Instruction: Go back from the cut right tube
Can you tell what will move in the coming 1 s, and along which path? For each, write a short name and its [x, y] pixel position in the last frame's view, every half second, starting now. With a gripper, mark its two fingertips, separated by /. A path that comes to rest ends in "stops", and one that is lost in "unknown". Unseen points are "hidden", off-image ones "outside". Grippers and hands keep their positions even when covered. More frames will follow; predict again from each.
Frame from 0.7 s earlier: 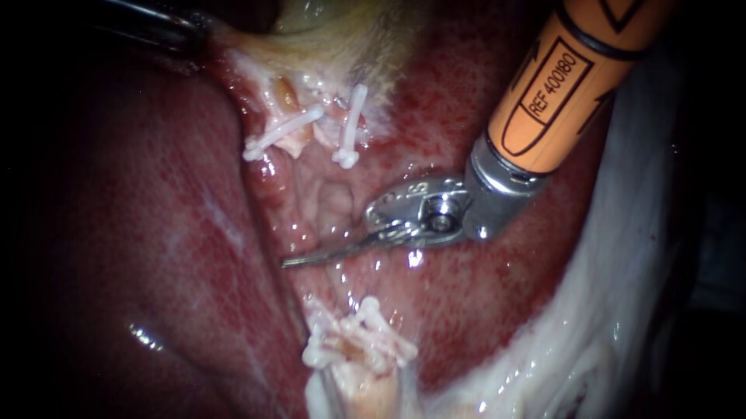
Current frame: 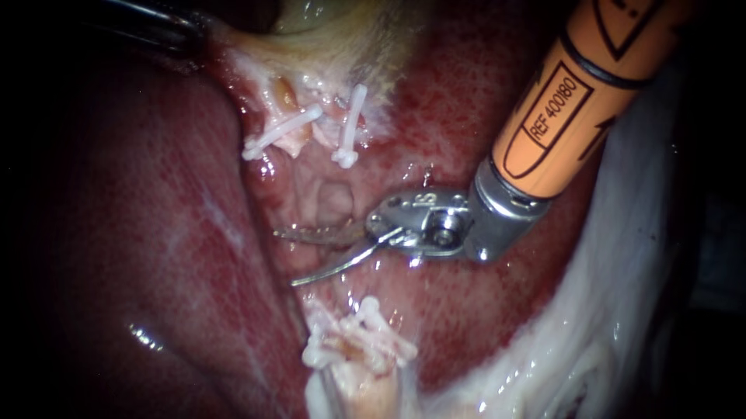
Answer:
right gripper: [275, 233]/[291, 284] [362, 226]/[373, 292] [456, 211]/[462, 279]

